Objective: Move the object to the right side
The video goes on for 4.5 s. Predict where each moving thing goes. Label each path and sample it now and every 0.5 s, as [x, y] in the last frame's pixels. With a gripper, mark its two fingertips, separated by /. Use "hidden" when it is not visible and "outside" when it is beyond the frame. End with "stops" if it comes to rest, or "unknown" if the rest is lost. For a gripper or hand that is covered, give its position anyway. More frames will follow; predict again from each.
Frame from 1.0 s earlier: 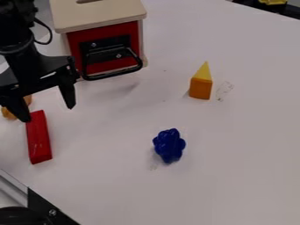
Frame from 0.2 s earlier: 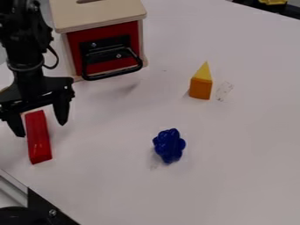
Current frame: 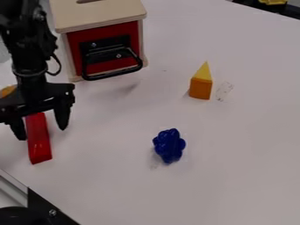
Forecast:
red rectangular block: [38, 137] [38, 137] [45, 134] [43, 140] [60, 123] [93, 100] [129, 93] [146, 101] [155, 109] [159, 111]
black robot gripper: [23, 139]/[63, 130] [22, 145]/[59, 134] [33, 140]/[55, 132] [31, 145]/[54, 137] [48, 127]/[73, 120] [80, 103]/[106, 99] [117, 95]/[142, 94] [135, 103]/[158, 103] [144, 110]/[166, 111] [143, 111]/[172, 113]

